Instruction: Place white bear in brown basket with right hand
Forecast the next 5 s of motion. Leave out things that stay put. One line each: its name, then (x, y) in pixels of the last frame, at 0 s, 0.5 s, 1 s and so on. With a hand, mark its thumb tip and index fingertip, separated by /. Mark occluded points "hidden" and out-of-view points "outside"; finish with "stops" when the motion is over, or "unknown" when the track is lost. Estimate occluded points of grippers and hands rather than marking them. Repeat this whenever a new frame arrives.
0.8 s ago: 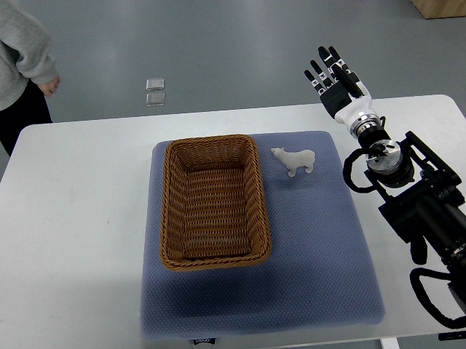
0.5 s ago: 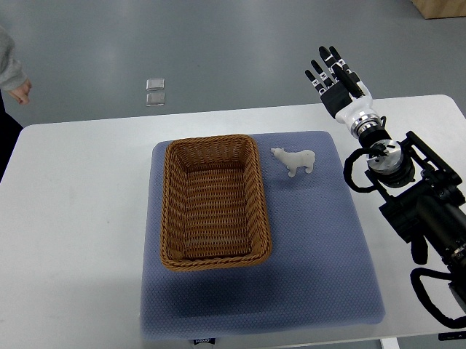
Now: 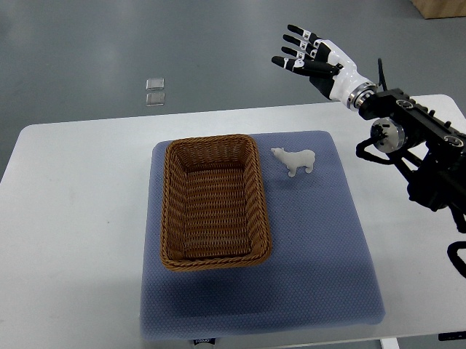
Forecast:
white toy bear: (294, 161) (294, 161) (294, 161) (294, 161) (294, 159) (289, 150) (267, 119) (245, 88) (198, 149) (206, 178) (209, 186)
right robot hand: (274, 60)/(289, 27) (283, 118)/(268, 83) (289, 157)/(264, 121) (291, 172)/(270, 140) (295, 173)/(279, 146) (295, 163)/(282, 139) (273, 132)/(260, 105) (250, 102)/(237, 71) (206, 163)/(188, 135) (213, 191)/(198, 165) (218, 196)/(200, 169)

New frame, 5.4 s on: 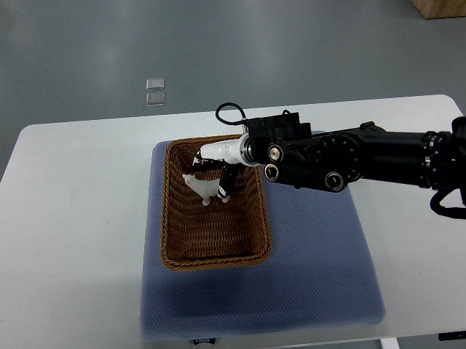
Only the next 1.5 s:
right robot hand: (221, 196)/(194, 167) (202, 133)/(183, 97) (269, 104)/(259, 77) (336, 74)/(335, 56)

